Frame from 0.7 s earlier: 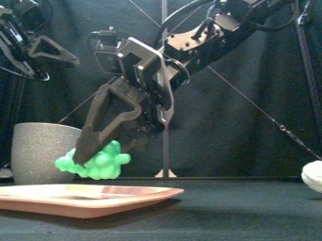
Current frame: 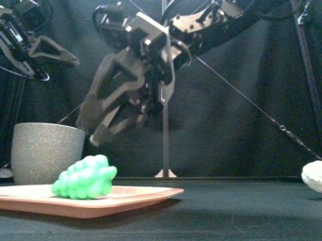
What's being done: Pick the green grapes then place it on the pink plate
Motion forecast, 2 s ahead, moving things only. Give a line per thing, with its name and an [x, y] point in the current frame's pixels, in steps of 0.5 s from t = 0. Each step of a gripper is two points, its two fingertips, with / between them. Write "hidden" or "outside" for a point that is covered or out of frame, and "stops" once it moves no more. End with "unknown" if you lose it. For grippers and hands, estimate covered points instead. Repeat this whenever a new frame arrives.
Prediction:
left gripper: [79, 62]/[77, 64] [79, 58]/[77, 61] [80, 54]/[78, 57] stops
right gripper: [80, 128]/[93, 144] [129, 88]/[134, 104] [178, 48]/[174, 64] [207, 26]/[199, 42] [208, 30]/[200, 45]

